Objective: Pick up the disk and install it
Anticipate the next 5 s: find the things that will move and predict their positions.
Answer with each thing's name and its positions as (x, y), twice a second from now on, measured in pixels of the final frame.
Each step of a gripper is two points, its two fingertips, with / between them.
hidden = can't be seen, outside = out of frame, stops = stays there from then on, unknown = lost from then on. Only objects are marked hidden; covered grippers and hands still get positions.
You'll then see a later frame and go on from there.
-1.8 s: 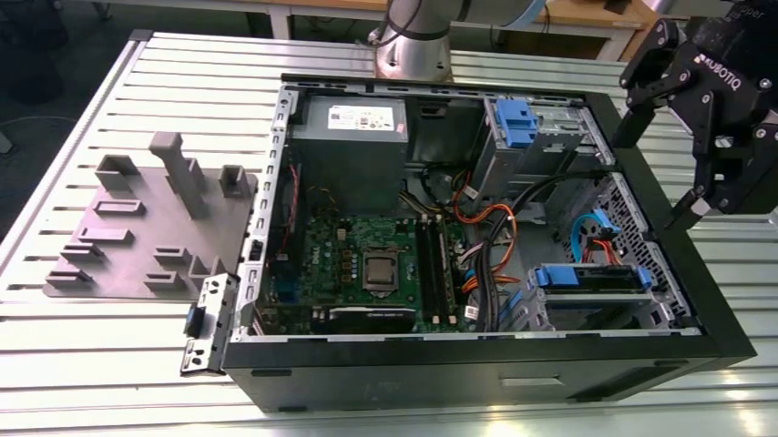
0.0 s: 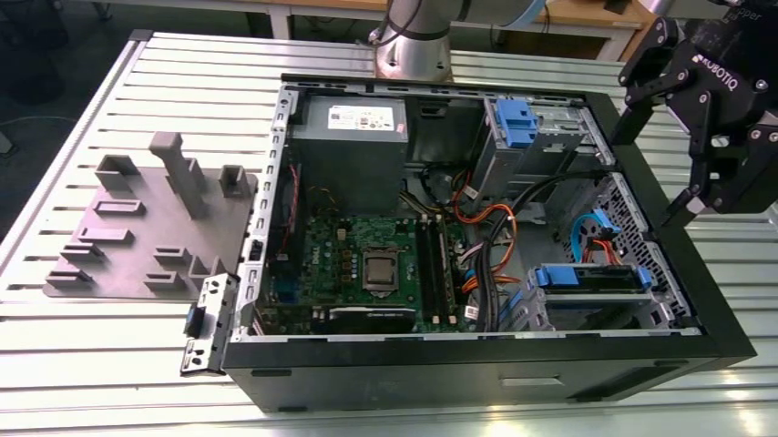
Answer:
gripper: (621, 145)/(668, 218) (621, 150)/(664, 217) (622, 159)/(656, 213) (625, 171)/(646, 206) (626, 174)/(644, 203) (628, 180)/(639, 198) (633, 187)/(634, 189) (633, 188)/(633, 188) (633, 188)/(633, 188) (631, 185)/(635, 191) (629, 182)/(636, 194)

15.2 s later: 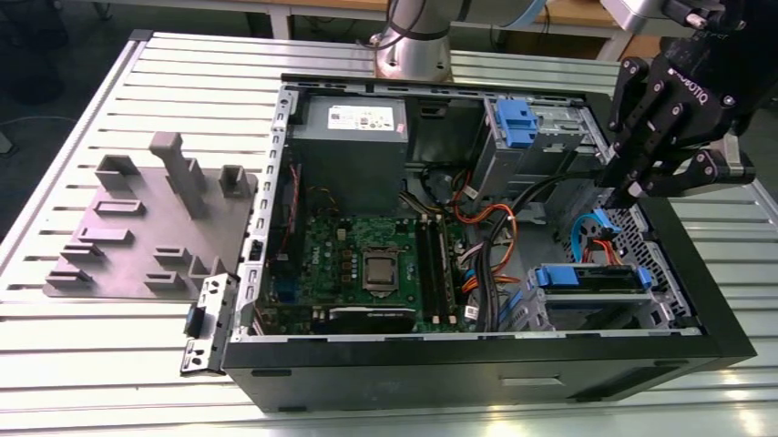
gripper: (611, 185)/(621, 204) (608, 185)/(618, 204) (608, 185)/(618, 204) (610, 189)/(620, 208) (607, 194)/(617, 213) (608, 200)/(617, 218) (606, 207)/(616, 225) (603, 212)/(613, 230) (600, 216)/(610, 234) stops

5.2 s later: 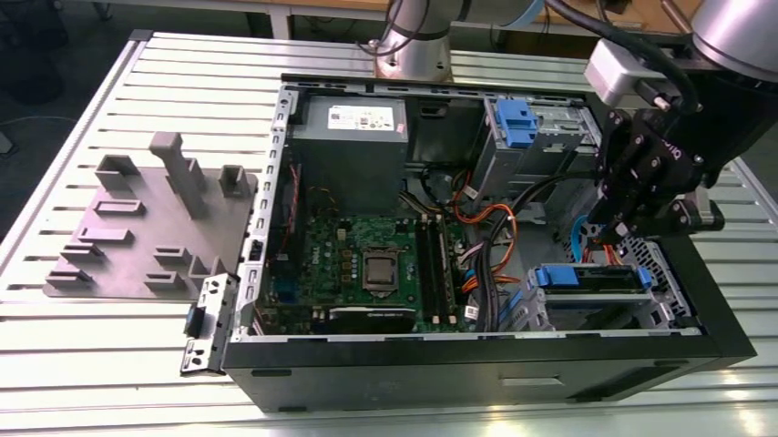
gripper: (598, 223)/(608, 241) (597, 224)/(606, 243) (599, 230)/(603, 237) (600, 231)/(602, 236) (600, 231)/(602, 236) (598, 228)/(603, 240) (596, 228)/(602, 239) (594, 225)/(599, 236) (594, 224)/(596, 229) (596, 230)/(598, 235) (597, 239)/(599, 245)

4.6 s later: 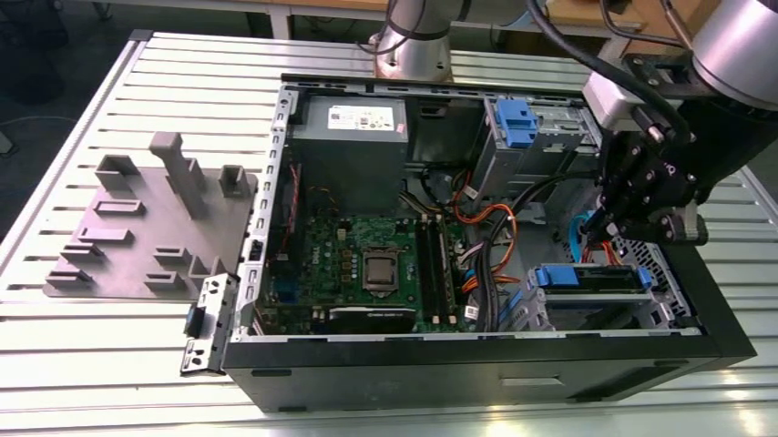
gripper: (596, 232)/(598, 237) (597, 240)/(599, 245) (595, 243)/(597, 248) (593, 248)/(595, 253) (594, 255)/(596, 261) (594, 256)/(596, 262) (595, 261)/(597, 266) stops

